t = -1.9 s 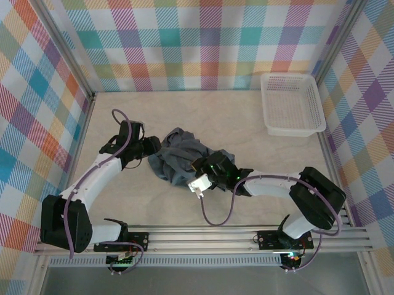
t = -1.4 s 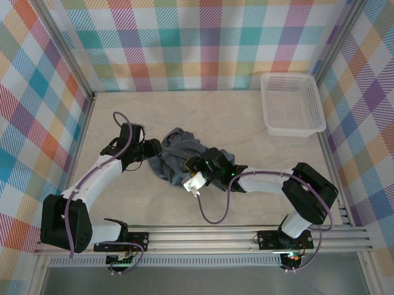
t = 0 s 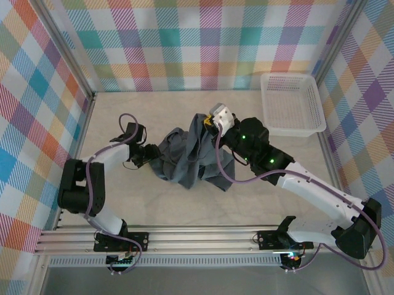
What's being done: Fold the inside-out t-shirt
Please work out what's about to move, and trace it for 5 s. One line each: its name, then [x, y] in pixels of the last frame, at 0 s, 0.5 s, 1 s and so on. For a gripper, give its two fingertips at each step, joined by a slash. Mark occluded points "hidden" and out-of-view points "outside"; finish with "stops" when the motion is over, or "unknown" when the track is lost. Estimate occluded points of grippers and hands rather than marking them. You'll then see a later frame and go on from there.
dark gray t-shirt: [193, 157] [208, 131] [220, 116] [208, 102] [219, 157] [211, 166] [211, 166] [211, 166] [210, 166] [209, 147] [203, 86]
robot's left gripper: [147, 161]/[157, 155] [130, 123]/[130, 123] [109, 112]/[109, 112] [114, 73]/[114, 73] [152, 169]/[164, 169] [165, 171]/[174, 170] [166, 179]/[174, 177] [167, 174]/[175, 172] [168, 178]/[170, 177] [161, 146]/[161, 146] [81, 34]/[81, 34]
robot's right gripper: [206, 118]/[207, 118] [263, 72]/[263, 72] [304, 58]/[304, 58] [294, 1]/[294, 2] [280, 120]/[280, 120] [276, 136]/[276, 136] [272, 137]/[273, 137] [271, 137]/[272, 137] [271, 137]/[271, 137] [270, 121]/[270, 121] [320, 7]/[320, 7]

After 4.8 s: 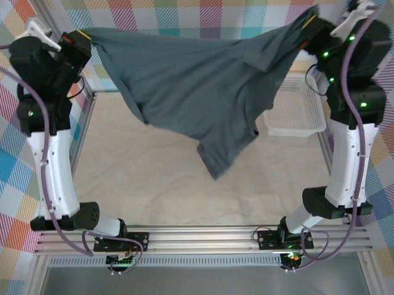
dark gray t-shirt: [206, 85] [198, 86] [200, 105] [211, 143] [208, 162] [208, 161] [207, 160] [203, 149] stops
robot's left gripper: [85, 35]/[85, 35] [59, 37]/[60, 37] [45, 40]/[45, 40] [117, 81]/[122, 78] [128, 82]/[134, 77] [155, 144]/[155, 144] [151, 125]/[152, 125] [140, 94]/[141, 93] [155, 125]/[159, 123] [161, 144]/[167, 143] [149, 163]/[154, 161]
robot's right gripper: [311, 21]/[311, 21] outside outside [253, 38]/[258, 39] [252, 59]/[262, 63] [236, 150]/[236, 150] [223, 135]/[224, 135] [216, 95]/[216, 95] [251, 173]/[256, 176] [251, 217]/[261, 222] [245, 203]/[245, 203]

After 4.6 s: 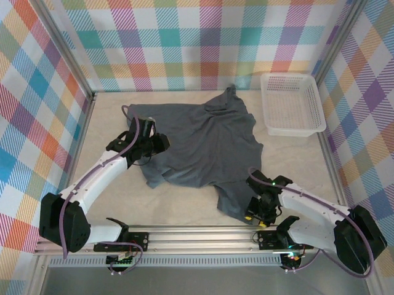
dark gray t-shirt: [203, 149] [201, 147] [200, 144] [199, 141] [203, 140] [207, 138] [211, 136] stops
robot's left gripper: [161, 144]/[167, 143] [150, 168]/[154, 167] [157, 177]/[165, 175] [152, 169]/[152, 169] [135, 137]/[135, 137] [145, 136]/[147, 136] [145, 144]/[152, 141] [152, 149]/[158, 146] [151, 146]/[153, 145] [153, 145]/[155, 144] [154, 148]/[154, 148]
robot's right gripper: [249, 218]/[259, 223] [243, 199]/[243, 199] [240, 193]/[240, 193] [250, 170]/[250, 170] [287, 141]/[287, 141] [281, 148]/[281, 148] [277, 147]/[277, 147] stops

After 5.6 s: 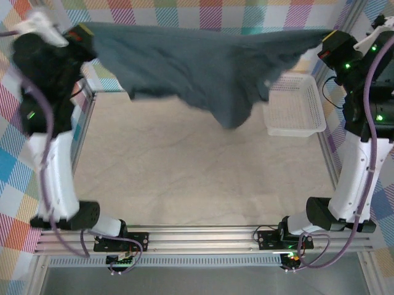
dark gray t-shirt: [201, 65] [203, 79] [205, 85] [204, 55] [204, 99] [203, 120] [204, 157] [205, 158] [202, 156] [196, 153] [195, 152]
robot's left gripper: [84, 28]/[84, 28] [60, 28]/[60, 28] [82, 11]/[82, 11] [84, 7]/[84, 7] [134, 96]/[134, 96] [143, 146]/[143, 146] [121, 172]/[130, 163] [147, 141]/[147, 140] [151, 131]/[151, 131] [146, 117]/[147, 116] [130, 115]/[134, 110]
robot's right gripper: [332, 35]/[332, 36] [363, 8]/[363, 8] outside outside [262, 91]/[262, 91] [259, 145]/[259, 145] [284, 176]/[287, 186] [257, 141]/[259, 143] [243, 167]/[243, 168] [224, 163]/[224, 163] [252, 167]/[262, 173]

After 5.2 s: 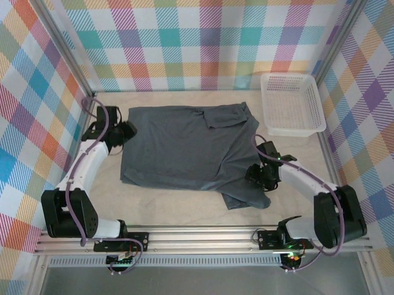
dark gray t-shirt: [195, 152] [195, 152] [195, 152] [195, 152] [197, 154] [198, 155] [200, 149] [201, 146] [201, 145] [200, 144] [197, 142]
robot's left gripper: [126, 135]/[132, 130] [121, 160]/[129, 155] [112, 174]/[121, 168] [125, 175]/[132, 169] [119, 181]/[119, 181] [121, 193]/[121, 193] [126, 161]/[126, 161] [125, 157]/[125, 157] [123, 157]/[128, 153] [135, 155]/[142, 151] [139, 158]/[147, 155]
robot's right gripper: [249, 178]/[261, 184] [250, 176]/[261, 179] [256, 175]/[257, 175] [256, 174]/[256, 174] [265, 181]/[265, 182] [264, 184]/[264, 184] [262, 158]/[262, 159] [263, 150]/[263, 150] [258, 154]/[270, 161] [260, 183]/[261, 184] [243, 130]/[243, 130]

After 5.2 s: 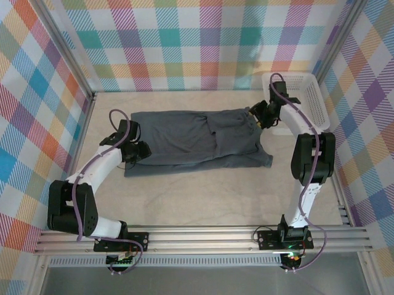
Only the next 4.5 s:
dark gray t-shirt: [196, 141] [196, 142] [197, 146] [198, 166] [198, 175] [198, 175] [199, 174] stops
robot's left gripper: [140, 156]/[147, 153] [142, 151]/[143, 151] [141, 163]/[141, 163] [139, 184]/[142, 182] [144, 163]/[152, 158] [143, 167]/[151, 163] [142, 169]/[150, 165] [143, 169]/[151, 165] [146, 166]/[154, 162] [146, 166]/[154, 162]
robot's right gripper: [251, 114]/[256, 122] [255, 146]/[255, 146] [254, 165]/[254, 165] [257, 182]/[263, 188] [248, 143]/[261, 148] [243, 146]/[254, 151] [239, 132]/[239, 132] [243, 107]/[251, 115] [223, 141]/[232, 147] [215, 99]/[225, 104]

